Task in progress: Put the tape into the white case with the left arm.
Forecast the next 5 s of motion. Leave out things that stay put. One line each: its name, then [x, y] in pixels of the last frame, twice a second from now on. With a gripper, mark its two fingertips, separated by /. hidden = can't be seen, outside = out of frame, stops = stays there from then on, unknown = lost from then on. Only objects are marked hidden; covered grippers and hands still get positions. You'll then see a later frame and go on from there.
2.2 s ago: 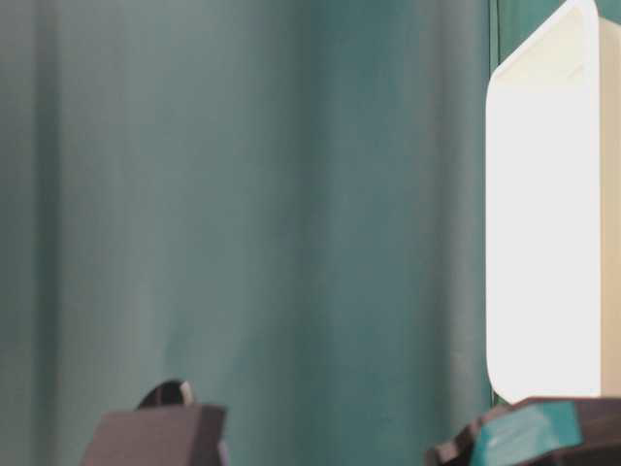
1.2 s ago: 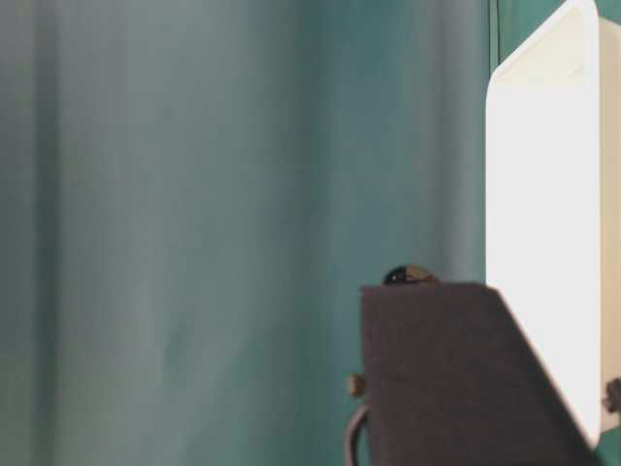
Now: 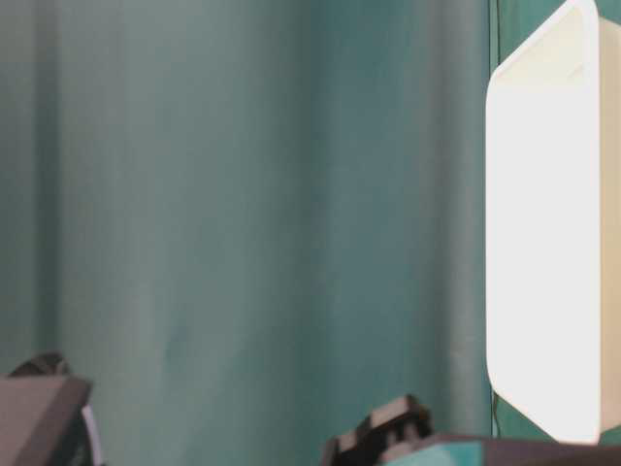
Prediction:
white tape roll: hidden hidden hidden [488, 237] [494, 236] [521, 240] [559, 231] stops
robot's left gripper: outside outside [510, 277]/[529, 286] [486, 227]/[500, 227] [486, 229]/[500, 227] [474, 236]/[518, 230] [443, 278]/[484, 279] [406, 411]/[446, 444] outside outside outside

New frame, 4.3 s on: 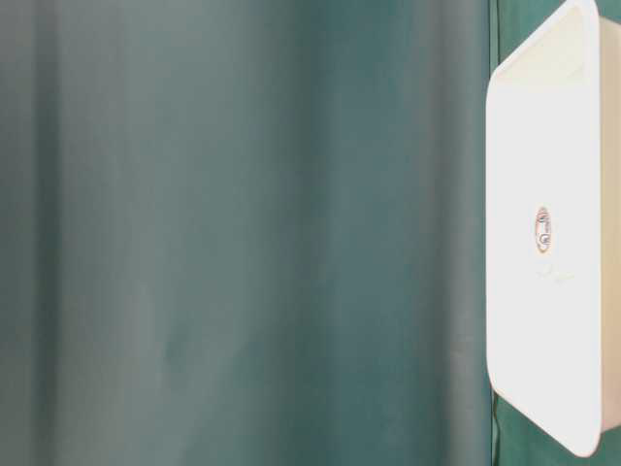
robot's left gripper: outside outside outside outside outside [619, 333]/outside outside outside outside outside outside

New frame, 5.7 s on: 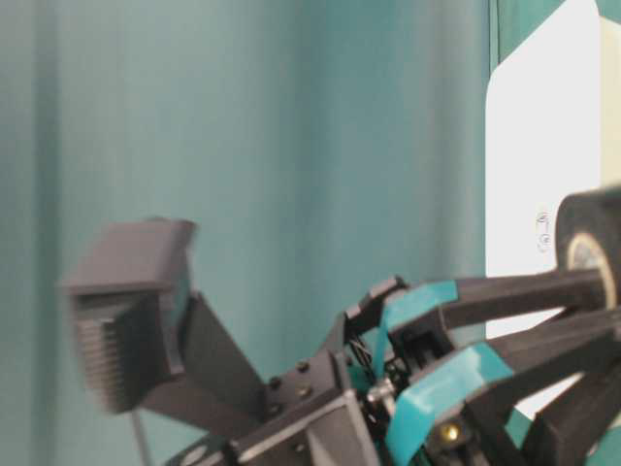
black tape roll: [610, 269] [548, 310] [491, 343] [482, 346] [562, 332] stops
robot's left gripper: outside [542, 325]/[559, 334] [491, 336]/[501, 336] [480, 336]/[490, 333] [488, 341]/[527, 333] [476, 361]/[512, 356] [444, 443]/[479, 458] outside outside outside outside

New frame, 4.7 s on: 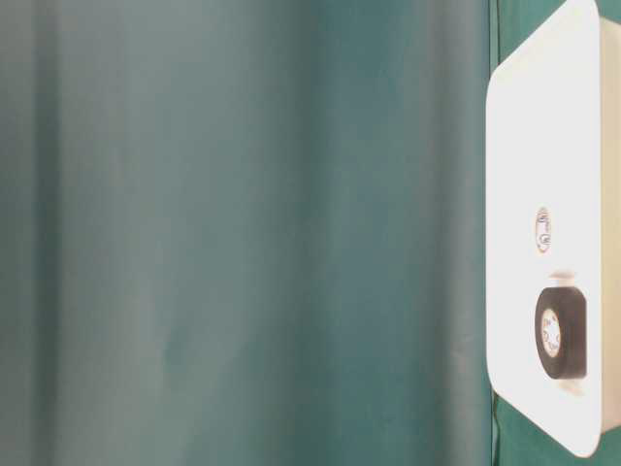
robot's left gripper: outside outside outside outside outside outside outside outside outside outside [576, 419]/[596, 438]

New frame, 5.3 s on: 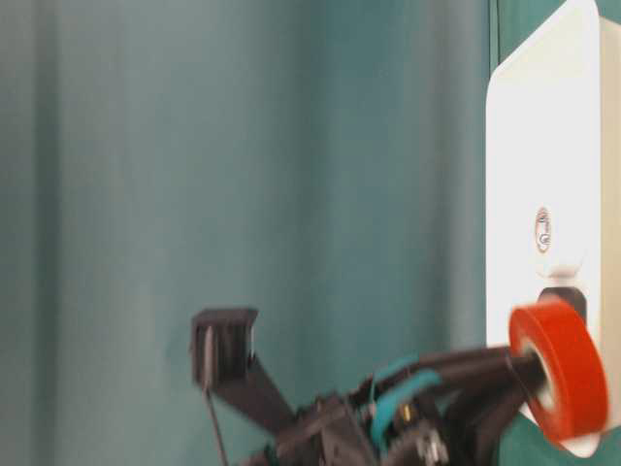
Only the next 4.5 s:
red tape roll: [559, 371] [560, 320] [560, 270] [563, 227] [570, 219] stops
robot's left gripper: [526, 344]/[540, 350] [498, 264]/[508, 260] [504, 231]/[514, 225] [501, 246]/[538, 224] [492, 266]/[529, 248] [450, 334]/[481, 331] [453, 438]/[485, 458] outside outside outside

